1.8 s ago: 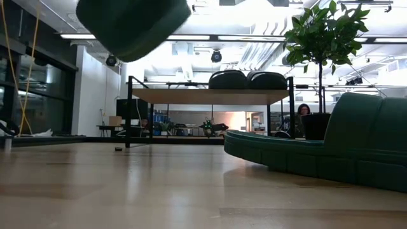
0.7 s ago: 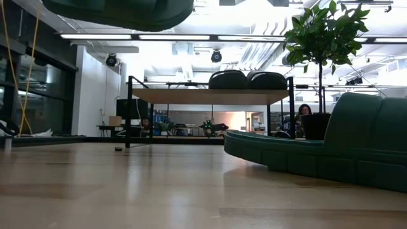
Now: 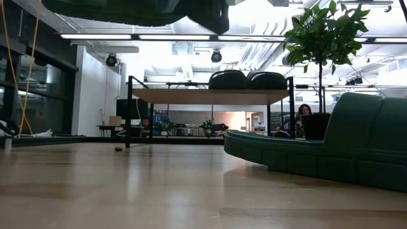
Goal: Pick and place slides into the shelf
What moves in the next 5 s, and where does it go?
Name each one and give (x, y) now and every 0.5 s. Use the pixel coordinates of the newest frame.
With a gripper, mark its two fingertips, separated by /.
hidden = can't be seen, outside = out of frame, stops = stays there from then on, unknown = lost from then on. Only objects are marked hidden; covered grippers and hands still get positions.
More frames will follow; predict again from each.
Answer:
green slide sandal: (118, 0) (120, 0) (126, 0) (129, 0) (133, 0) (140, 0) (138, 0) (177, 19) (210, 23) (232, 43) (257, 82)
robot's right gripper: (177, 13)/outside (177, 23)/(176, 7) (177, 24)/(176, 6) (176, 17)/(176, 13) (176, 9)/(176, 9) (176, 8)/(176, 7) outside (213, 1)/(213, 1) outside outside outside

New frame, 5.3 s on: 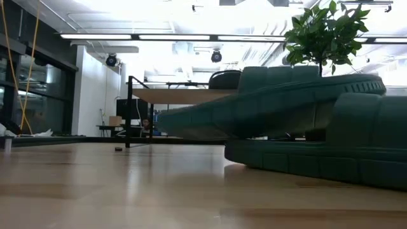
green slide sandal: (272, 105) (268, 108) (264, 111) (264, 110) (264, 110) (264, 109) (264, 105) (260, 103) (241, 95) (214, 81) (187, 37)
robot's left gripper: outside outside (168, 33)/(150, 48) (203, 45)/(191, 64) (229, 47)/(217, 69) (250, 67)/(238, 92) (275, 65)/(267, 89) (273, 75)/(272, 77) (252, 69)/(251, 71) (227, 53)/(227, 54) (202, 11)/(202, 13)

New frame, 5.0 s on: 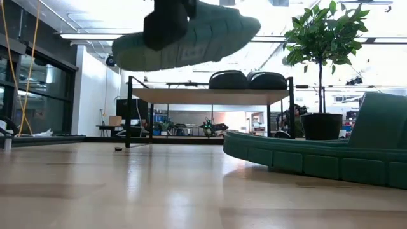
green slide sandal: (187, 37) (183, 27) (180, 18) (182, 14) (186, 13) (188, 11) (191, 10) (186, 10) (179, 14) (185, 21) (196, 35)
robot's left gripper: (202, 11)/(202, 13) outside outside outside outside outside outside outside outside outside/(199, 0) (201, 20)/(202, 21)

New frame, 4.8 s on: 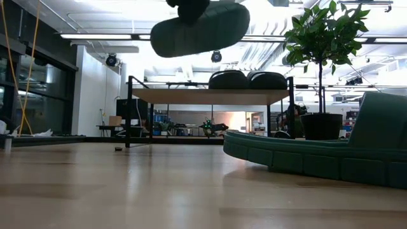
green slide sandal: (200, 29) (187, 47) (184, 30) (183, 19) (182, 15) (186, 20) (192, 26) (198, 32) (195, 19) (197, 0) (207, 0)
robot's left gripper: (206, 12)/(206, 13) (194, 32)/(194, 32) (188, 17)/(189, 18) outside outside outside outside outside outside outside outside
robot's right gripper: outside outside outside/(237, 8) outside outside/(236, 9) outside/(233, 16) (217, 8)/(222, 18) (223, 17)/(223, 18) (225, 16)/(225, 16) (225, 2)/(225, 2) outside

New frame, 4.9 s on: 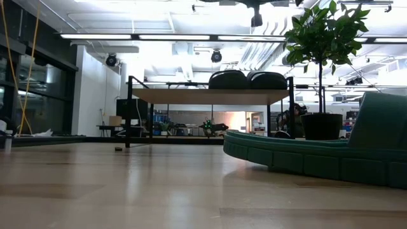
green slide sandal: (207, 0) hidden hidden hidden hidden hidden hidden (200, 0) (194, 4) (189, 19) (186, 40)
robot's left gripper: outside outside outside outside outside outside outside outside outside outside (181, 25)/(180, 29)

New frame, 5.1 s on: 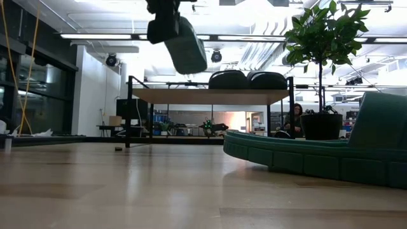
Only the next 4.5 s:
green slide sandal: (185, 45) (187, 59) (191, 67) (197, 66) (202, 66) (201, 68) (201, 73) stops
wooden shelf with black frame: (211, 106) (211, 106) (211, 106) (212, 106) (220, 105) stops
black slide sandal: (228, 81) (228, 81) (227, 81) (231, 80) (239, 78) stops
black slide sandal: (267, 81) (267, 81) (266, 81) (269, 81) (279, 80) stops
robot's left gripper: (180, 28)/(180, 32) (183, 43)/(183, 46) (189, 58)/(189, 61) (196, 56)/(196, 59) (201, 54)/(201, 58) (204, 52)/(203, 63) (208, 53)/(208, 67) (212, 50)/(211, 64) (207, 24)/(206, 34) outside

